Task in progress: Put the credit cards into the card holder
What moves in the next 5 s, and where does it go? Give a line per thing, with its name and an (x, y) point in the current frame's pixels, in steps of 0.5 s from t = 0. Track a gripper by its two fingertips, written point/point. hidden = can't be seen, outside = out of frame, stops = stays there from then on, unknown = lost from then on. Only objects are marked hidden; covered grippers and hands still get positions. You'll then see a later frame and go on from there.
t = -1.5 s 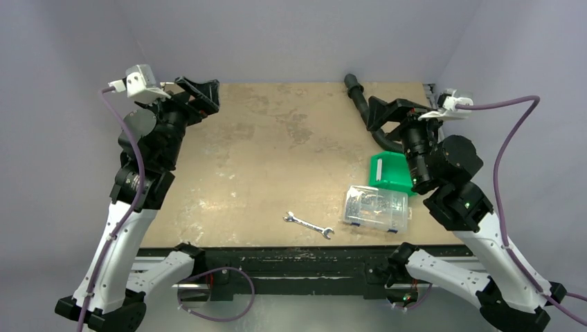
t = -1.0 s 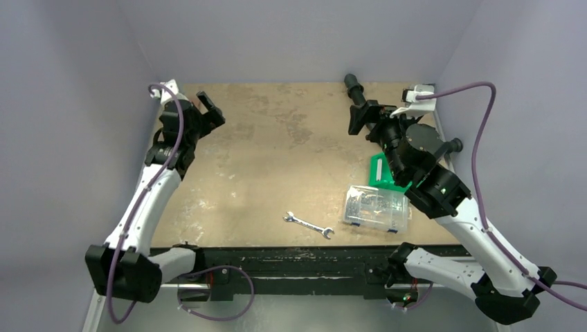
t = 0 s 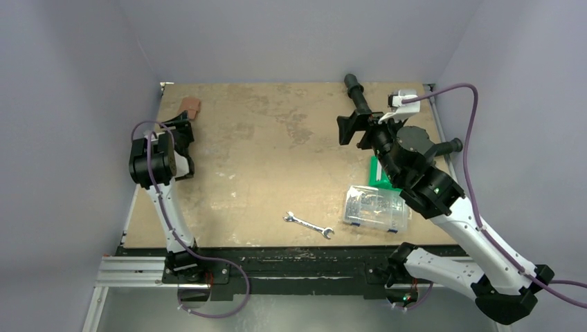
brown leather card holder: (189, 108) (213, 129) (238, 149) (258, 167) (258, 167) (257, 169) (255, 180) (254, 191) (253, 197) (260, 189) (261, 185)
robot's left gripper: (188, 123)/(186, 112) (189, 116)/(189, 115) (224, 140)/(225, 139) (247, 178)/(254, 170) (226, 152)/(244, 141) (244, 152)/(257, 147) (274, 173)/(281, 170) (239, 173)/(253, 166) (242, 187)/(250, 181) (258, 207)/(265, 202) (244, 163)/(249, 160)
robot's right gripper: (340, 116)/(372, 114) (339, 117)/(371, 115) (317, 139)/(345, 134) (298, 165)/(321, 157) (282, 166)/(304, 160) (268, 176)/(287, 174) (272, 175)/(291, 174) (269, 196)/(284, 192) (253, 224)/(259, 221) (272, 175)/(280, 175) (276, 176)/(291, 176)

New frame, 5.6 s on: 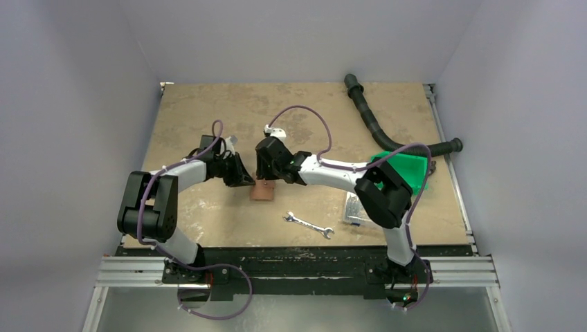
robot's right gripper: (258, 173)/(268, 172) (264, 182)/(276, 179) (263, 181)/(275, 179) (259, 183)/(275, 177) (263, 189)/(275, 183) (271, 184)/(271, 184) (271, 184)/(279, 181) (264, 185)/(267, 182) (262, 190)/(271, 185) (266, 186)/(272, 183) (268, 184)/(268, 184)

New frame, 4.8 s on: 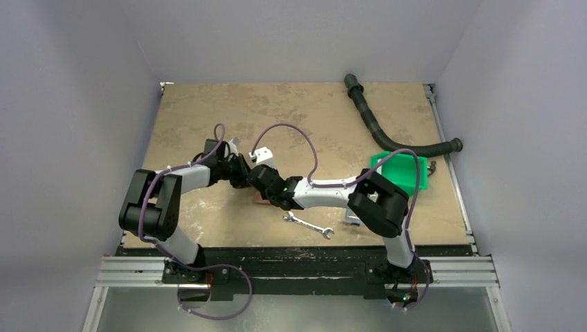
robot's right gripper: (267, 184)/(269, 183) (270, 184)/(274, 182) (267, 190)/(276, 183) (265, 191)/(271, 186) (273, 184)/(273, 184) (292, 171)/(292, 171) (279, 180)/(291, 175) (275, 175)/(284, 171) (278, 178)/(285, 175) (282, 178)/(289, 175) (286, 180)/(298, 176)

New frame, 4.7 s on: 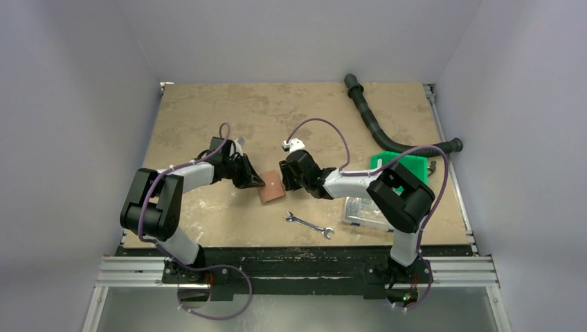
robot's left gripper: (262, 184)/(263, 184) (262, 184)/(263, 184) (262, 184)/(264, 183) (251, 188)/(266, 183) (248, 177)/(268, 171) (256, 186)/(276, 181) (255, 182)/(276, 177) (259, 188)/(281, 184) (256, 188)/(275, 185) (235, 181)/(256, 176) (268, 179)/(277, 178)
robot's right gripper: (285, 180)/(293, 177) (289, 180)/(301, 175) (289, 176)/(289, 176) (283, 168)/(283, 168) (282, 169)/(282, 169) (282, 169)/(282, 169) (284, 172)/(284, 172) (283, 173)/(283, 173) (284, 174)/(284, 174) (286, 173)/(286, 173) (291, 172)/(291, 172)

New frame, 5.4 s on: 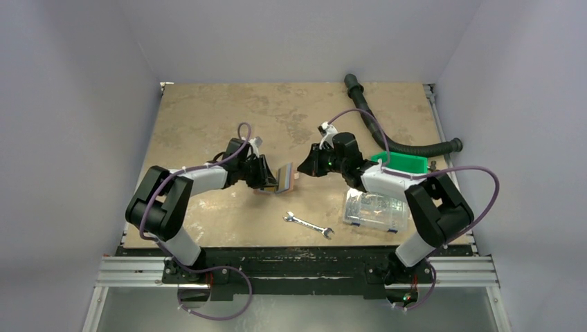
robot's left gripper: (273, 184)/(277, 183) (274, 184)/(277, 184) (274, 185)/(276, 184) (274, 185)/(276, 184) (269, 186)/(277, 184) (270, 176)/(289, 175) (268, 176)/(287, 176) (261, 170)/(281, 170) (267, 173)/(287, 171) (253, 170)/(274, 166) (263, 175)/(276, 172)
robot's right gripper: (298, 169)/(299, 168) (288, 180)/(294, 180) (294, 182)/(305, 182) (293, 190)/(295, 190) (292, 187)/(292, 187) (292, 185)/(292, 185) (293, 185)/(293, 185) (293, 180)/(293, 180) (298, 179)/(298, 179) (293, 177)/(293, 177) (289, 179)/(289, 179)

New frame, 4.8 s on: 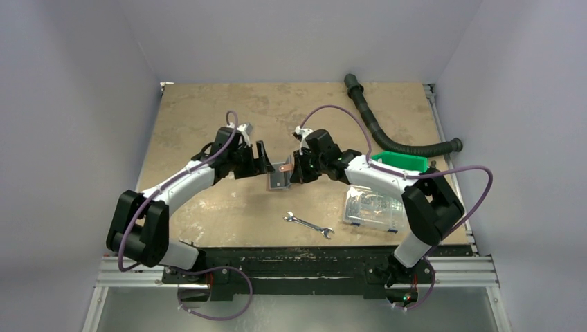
robot's left gripper: (256, 173)/(273, 170) (272, 182)/(280, 179) (273, 182)/(279, 180) (273, 182)/(278, 181) (273, 183)/(278, 181) (273, 183)/(278, 181) (273, 183)/(278, 181) (269, 184)/(278, 181) stops

